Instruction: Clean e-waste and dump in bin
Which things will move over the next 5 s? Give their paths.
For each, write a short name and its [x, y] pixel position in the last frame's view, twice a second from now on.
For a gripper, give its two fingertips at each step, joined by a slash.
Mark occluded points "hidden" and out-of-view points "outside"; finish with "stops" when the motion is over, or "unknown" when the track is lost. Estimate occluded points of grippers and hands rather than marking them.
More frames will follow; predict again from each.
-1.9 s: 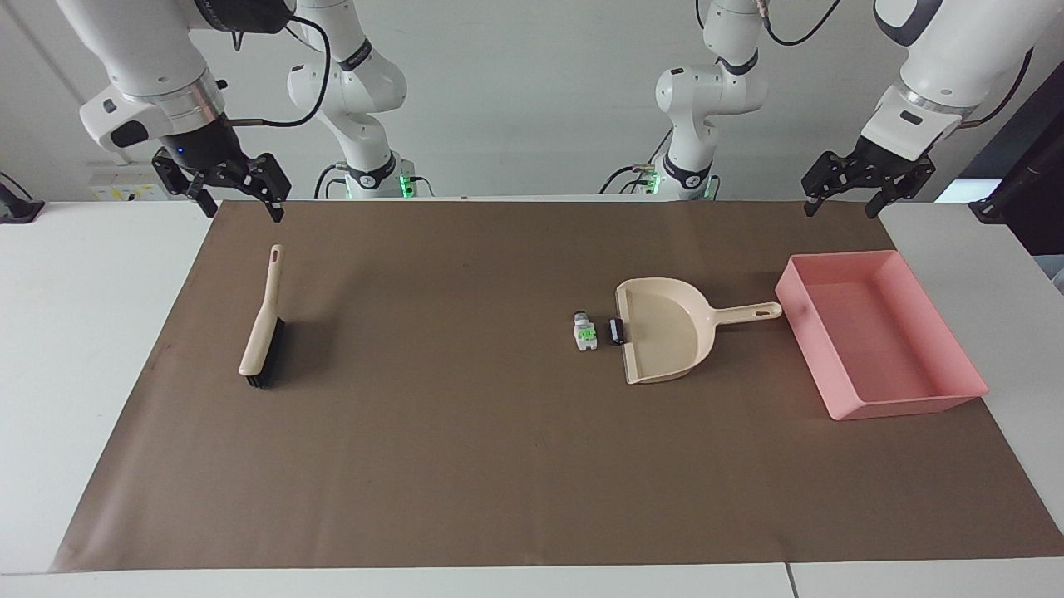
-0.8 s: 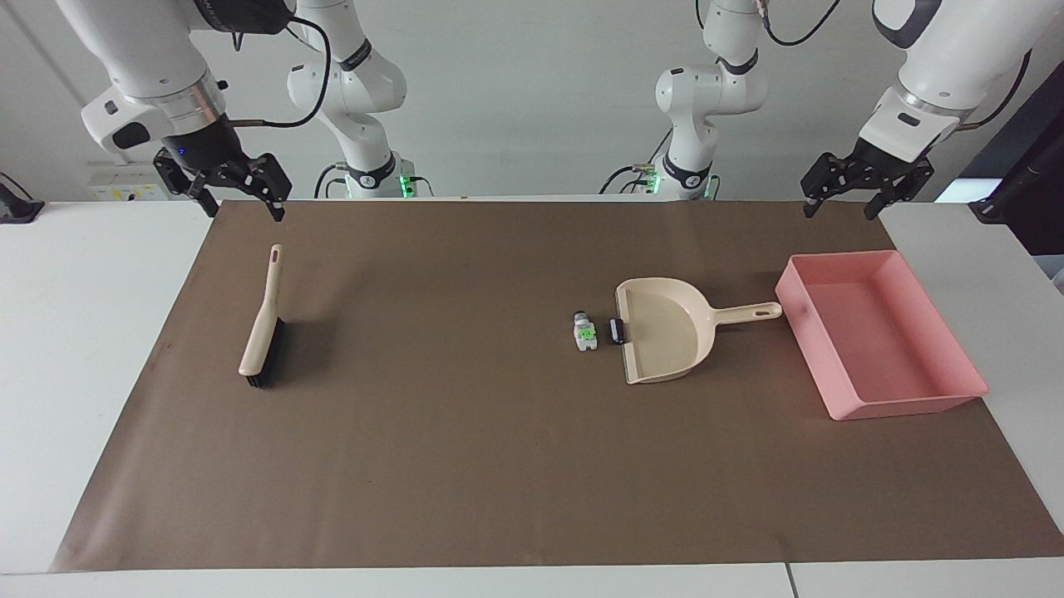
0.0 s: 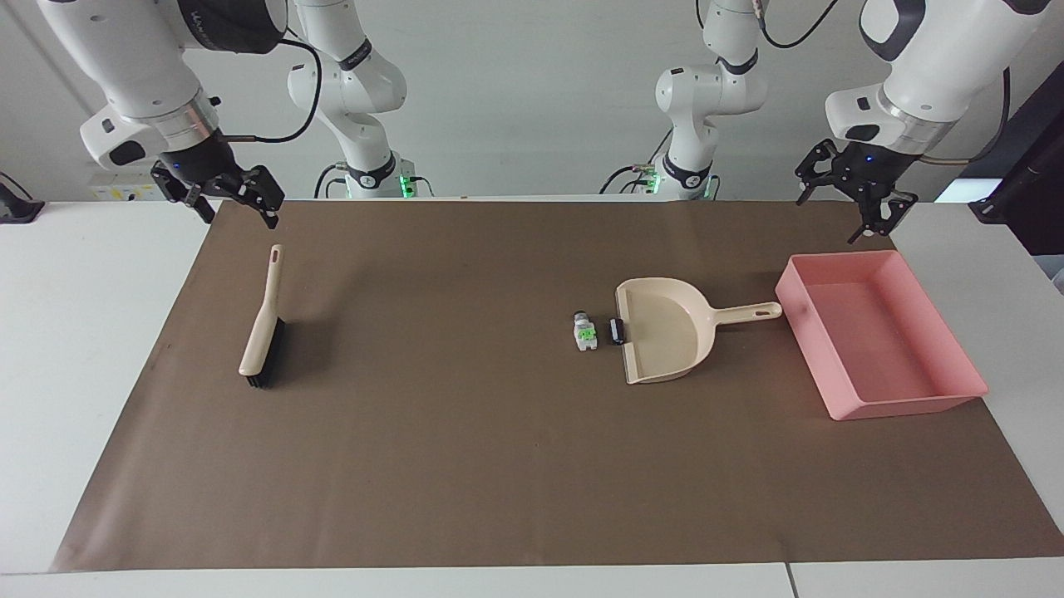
beige hand brush: [263, 327] [263, 327] [263, 327] [263, 327] [263, 327] [264, 327] [277, 327] [371, 322] [477, 312] [543, 327] [572, 326]
robot's left gripper: [807, 202]/[856, 236] [771, 245]/[800, 284] [743, 290]/[761, 327] [726, 301]/[742, 335] [724, 302]/[740, 334] [726, 311]/[736, 331] [732, 312]/[739, 325] [745, 304]/[750, 317] [734, 307]/[739, 320] stops
robot's right gripper: [211, 219]/[270, 224] [219, 266]/[271, 267] [239, 287]/[285, 288] [247, 286]/[290, 287] [254, 286]/[292, 287] [267, 289]/[284, 289] [279, 285]/[291, 285] [361, 283]/[374, 282] [467, 274]/[479, 271] [532, 284]/[544, 282] [547, 293]/[559, 291]

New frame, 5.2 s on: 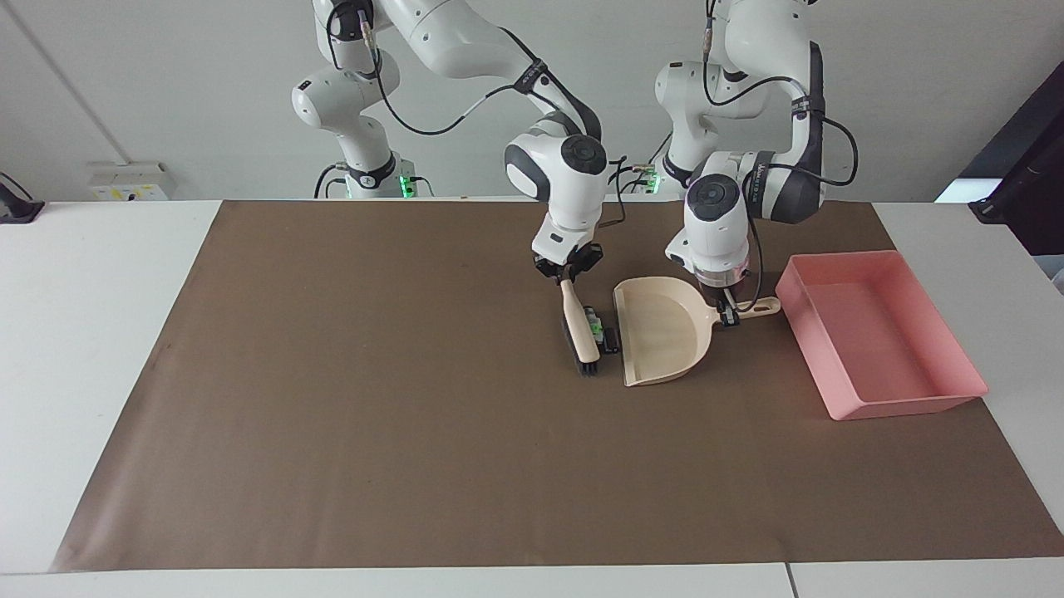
beige hand brush: [578, 321] [627, 299] [637, 298] [598, 277] [488, 274] [354, 297] [274, 323] [262, 329] [269, 331] stops
beige dustpan: [670, 329] [668, 329] [667, 332] [668, 333] [683, 327] [713, 319] [765, 311] [858, 281] [926, 270] [953, 274] [950, 279]
grey and green switch: [593, 326] [665, 314] [671, 320] [673, 320] [688, 314] [717, 306] [766, 296] [853, 266] [925, 253] [960, 253] [954, 261]
black capacitor: [610, 341] [652, 336] [669, 345] [647, 339] [652, 330] [686, 325] [747, 318] [880, 295] [943, 282] [956, 281] hidden
robot's left gripper: [726, 311]/[730, 324] [724, 313]/[728, 327] [722, 318]/[726, 332] [726, 322]/[729, 335] [734, 318]/[738, 332] [769, 306]/[774, 321] [822, 292]/[831, 306] [917, 260]/[929, 274] [1001, 241]/[1013, 254] [1032, 244]/[1042, 259] [1025, 246]/[1033, 262]
robot's right gripper: [559, 284]/[570, 282] [611, 261]/[622, 258] [621, 261]/[633, 258] [603, 243]/[615, 240] [483, 216]/[497, 214] [353, 247]/[367, 247] [280, 278]/[293, 279] [269, 288]/[281, 289] [274, 290]/[286, 290] [280, 290]/[292, 290] [272, 291]/[298, 290]

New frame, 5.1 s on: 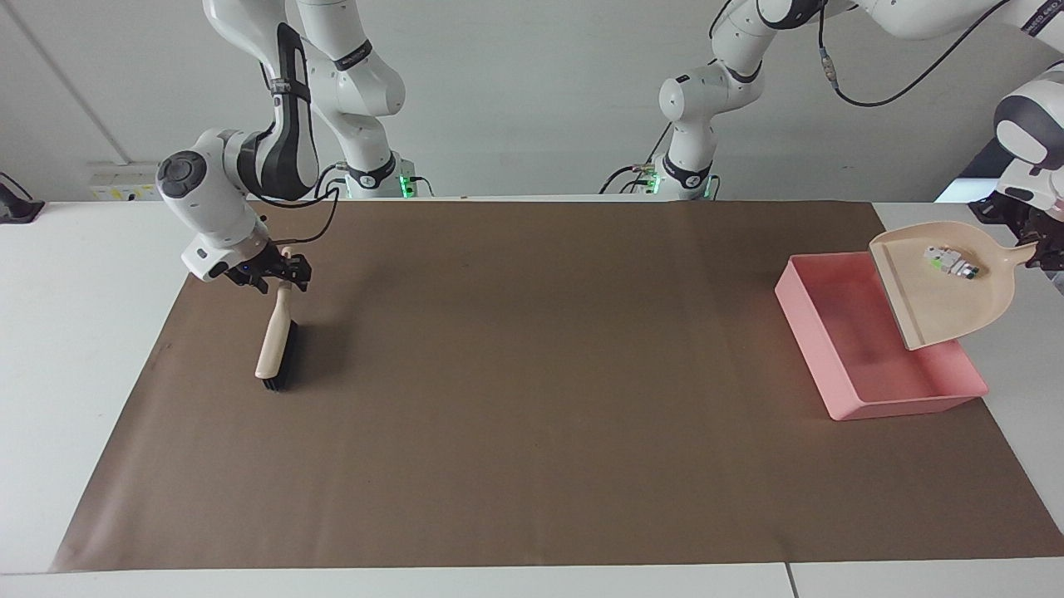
beige dustpan: [949, 281] [960, 282] [950, 275] [887, 274] [765, 300] [706, 322] [692, 330] [687, 335] stops
robot's left gripper: [1032, 243]/[1041, 259] [1045, 236]/[1056, 253] [1049, 226]/[1059, 243] [971, 237]/[980, 253] [814, 283]/[816, 298] [763, 310]/[765, 325] [749, 320]/[751, 334] [745, 325]/[748, 339] [745, 324]/[749, 340] [745, 290]/[773, 324] [760, 276]/[808, 288]
robot's right gripper: [267, 291]/[302, 289] [253, 293]/[301, 291] [263, 275]/[317, 275] [207, 203]/[268, 207] [194, 206]/[255, 211] stops

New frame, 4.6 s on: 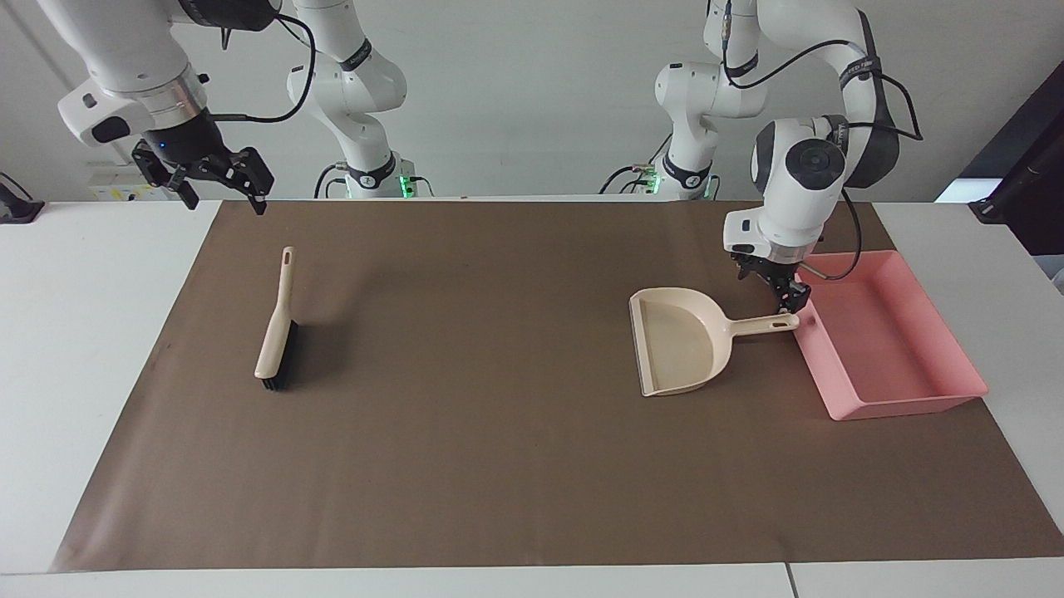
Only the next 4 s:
robot's left gripper: [747, 280]/[780, 312] [771, 278]/[820, 285] [859, 234]/[911, 230] [876, 197]/[931, 193] [871, 200]/[926, 196] [843, 205]/[901, 203] [835, 207]/[891, 205] [829, 205]/[884, 203] unknown

